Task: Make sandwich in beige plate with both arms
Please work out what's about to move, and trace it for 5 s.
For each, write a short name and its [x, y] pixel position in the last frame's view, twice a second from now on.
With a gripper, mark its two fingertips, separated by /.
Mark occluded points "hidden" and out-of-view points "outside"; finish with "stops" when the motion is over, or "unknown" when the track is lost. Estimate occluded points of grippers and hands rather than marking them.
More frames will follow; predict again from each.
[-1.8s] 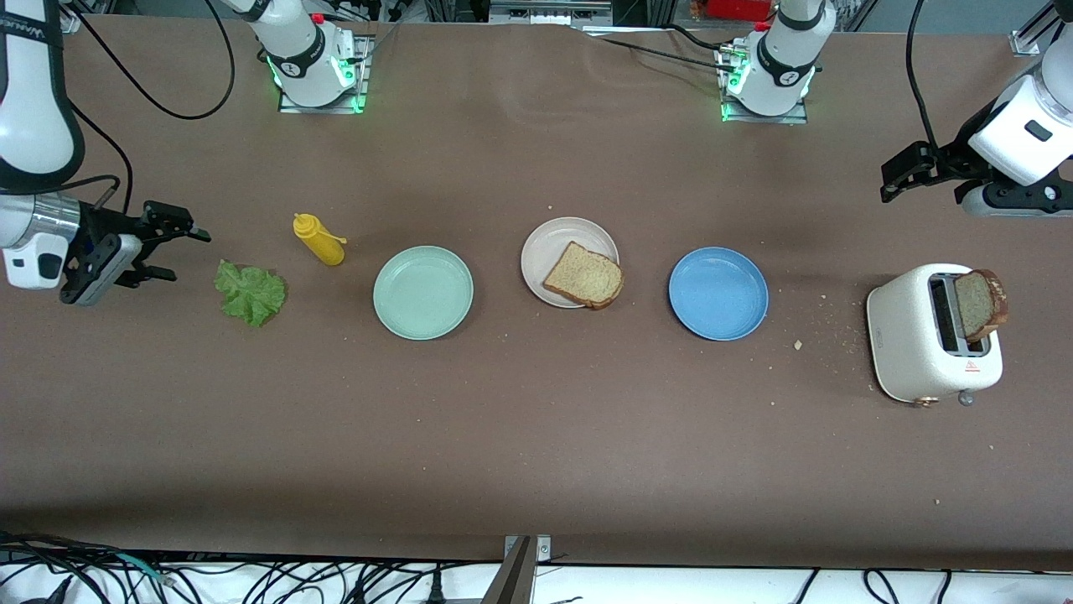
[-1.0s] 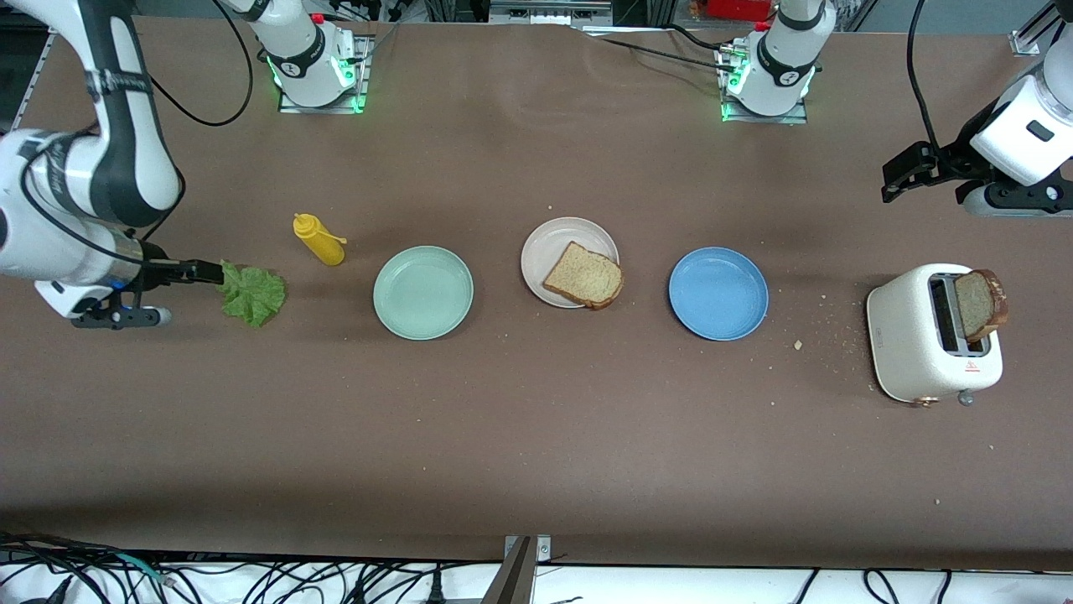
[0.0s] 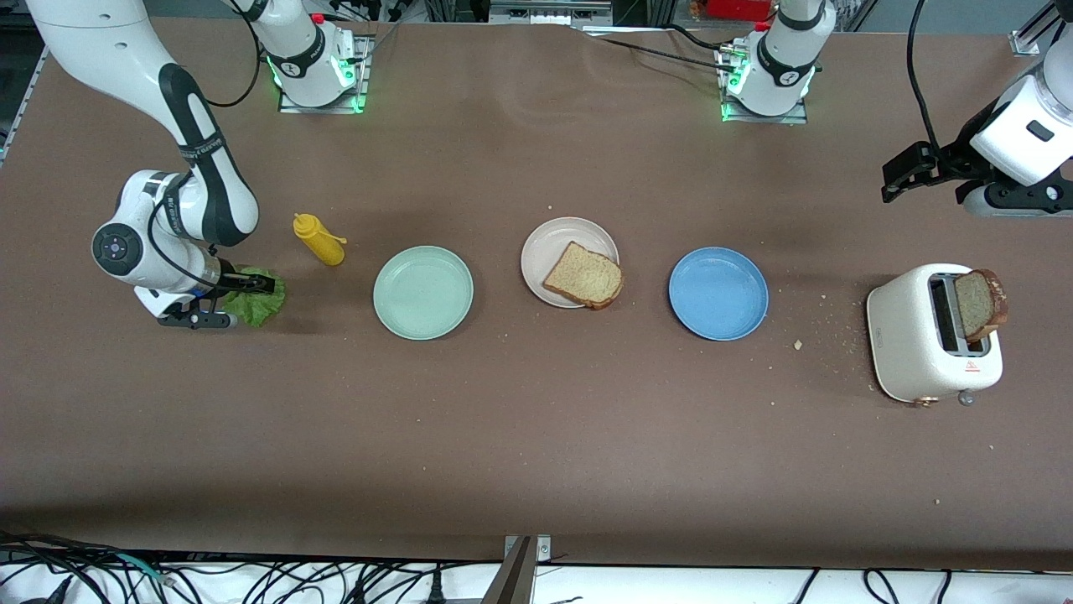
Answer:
green lettuce leaf: [250, 295] [243, 293] [238, 289] [237, 285] [241, 279] [392, 262] [525, 278] [568, 277] stops
robot's right gripper: [226, 287]/[268, 289] [235, 287]/[266, 288] [244, 288]/[251, 289] [217, 292]/[222, 292] [245, 277]/[251, 278] [395, 256]/[399, 260] [530, 278]/[533, 282] [578, 280]/[579, 284] [572, 269]/[574, 274] [576, 274]/[577, 278] [575, 269]/[579, 285]

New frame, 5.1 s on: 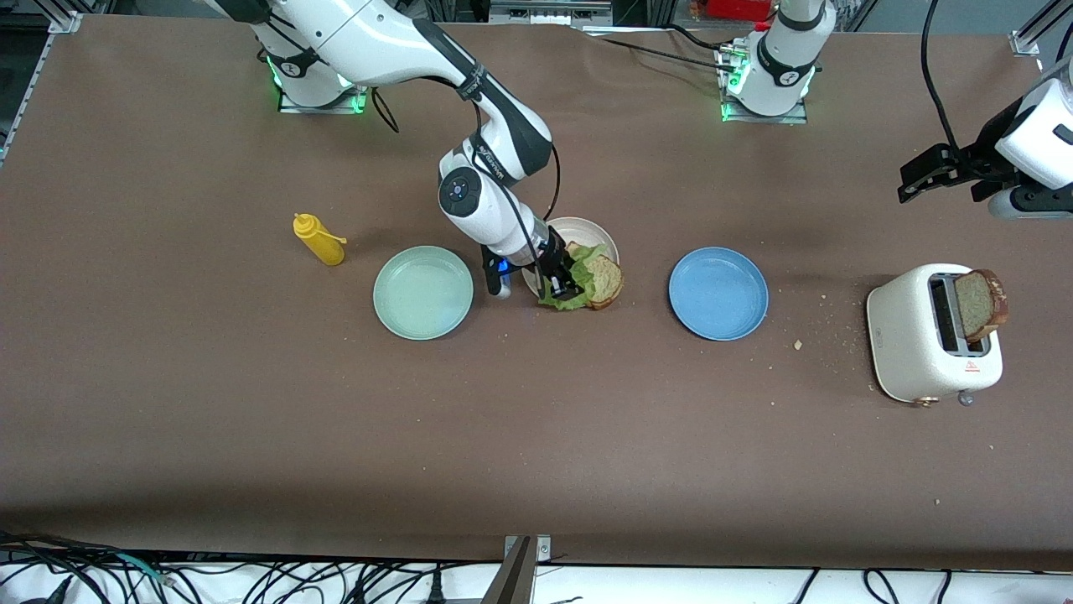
toasted bread slice: [979, 305] [979, 305] [979, 305] [979, 305] [979, 305] [979, 305] [979, 305] [967, 300] [947, 291] [927, 282] [746, 256]
robot's left gripper: [903, 195]/[971, 194] [902, 196]/[970, 195] [902, 196]/[969, 195] [903, 197]/[969, 196] [903, 207]/[969, 205] [965, 252]/[1031, 253] [971, 311]/[1029, 315] [967, 298]/[991, 299] [1023, 281]/[1030, 282] [948, 264]/[955, 266] [758, 249]/[763, 252]
robot's right gripper: [573, 267]/[579, 290] [574, 259]/[584, 298] [512, 252]/[532, 294] [343, 248]/[383, 278] [169, 282]/[223, 289] [151, 288]/[208, 289] [129, 295]/[187, 297] stops

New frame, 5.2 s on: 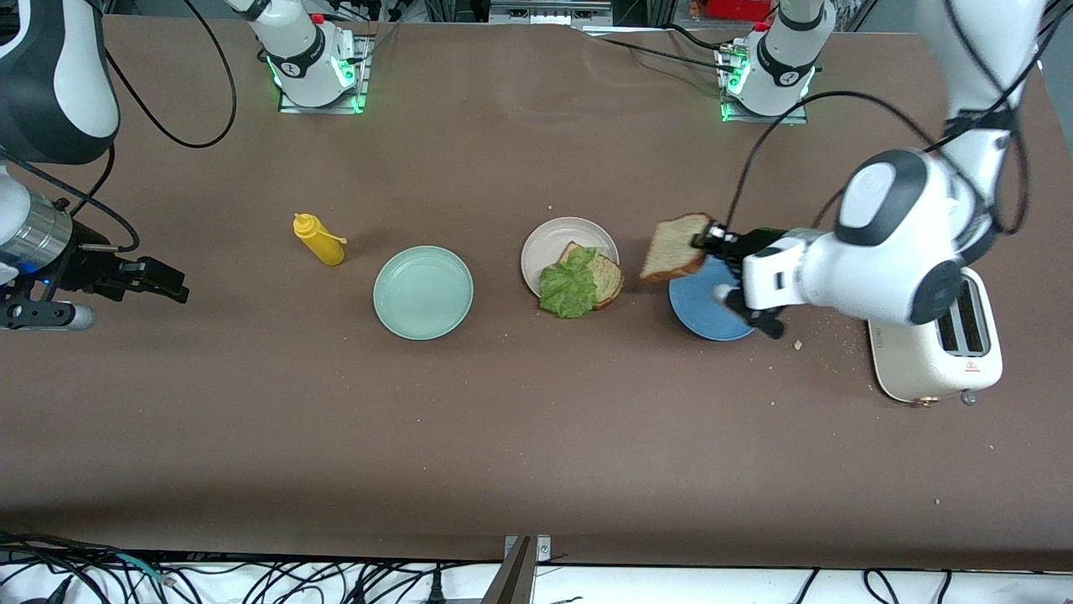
toasted bread slice: [677, 247] [641, 253] [604, 259] [577, 264] stops
robot's left gripper: [691, 238]/[695, 241] [629, 250]/[632, 252] [597, 257]/[600, 259] [594, 266]/[601, 271] [604, 270]/[624, 287] [648, 279]/[682, 300] [730, 293]/[784, 304] [839, 253]/[907, 251] [851, 218]/[917, 216] stops

